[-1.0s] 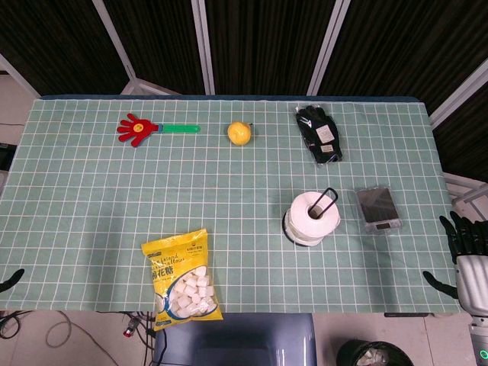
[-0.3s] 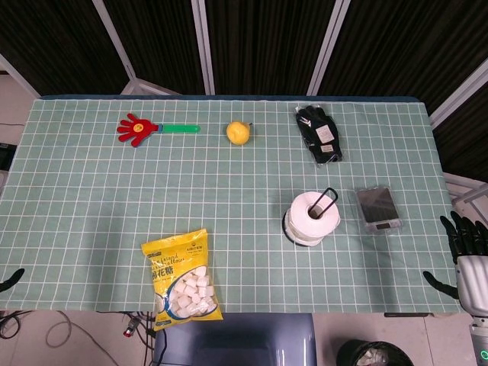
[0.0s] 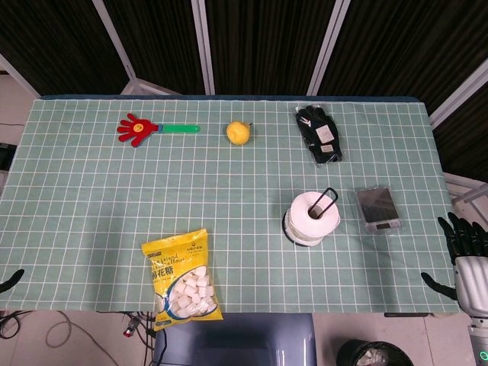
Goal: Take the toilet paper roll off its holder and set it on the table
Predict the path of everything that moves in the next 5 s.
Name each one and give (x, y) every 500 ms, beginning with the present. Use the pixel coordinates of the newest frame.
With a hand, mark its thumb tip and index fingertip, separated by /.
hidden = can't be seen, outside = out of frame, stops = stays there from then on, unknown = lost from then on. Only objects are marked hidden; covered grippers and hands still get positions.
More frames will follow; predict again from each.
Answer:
white toilet paper roll: (313, 218) (313, 218) (313, 218) (313, 218) (313, 218) (311, 218) (312, 215) (313, 211) (320, 201) (334, 179) (361, 151)
right robot hand: (422, 274)/(439, 218) (397, 277)/(421, 221) (348, 262)/(372, 224) (323, 251)/(349, 217) (309, 241)/(336, 201) (299, 239)/(329, 204) (300, 234)/(330, 201) (302, 229)/(332, 197) (309, 222)/(342, 189) (324, 205)/(361, 166) (349, 183)/(392, 140)

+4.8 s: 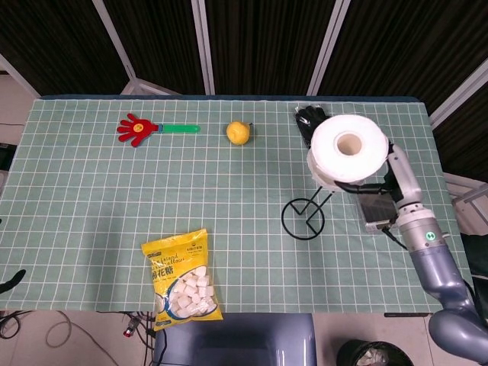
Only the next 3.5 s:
white toilet paper roll: (347, 152) (390, 149) (401, 195) (378, 242) (341, 256) (317, 261) (316, 267) (318, 267)
right robot hand: (335, 183)/(377, 139) (375, 182)/(421, 142) (389, 223)/(429, 185) (371, 267)/(403, 229) (336, 280)/(363, 240) (314, 284)/(336, 240) (318, 289)/(332, 239) (369, 284)/(385, 222)

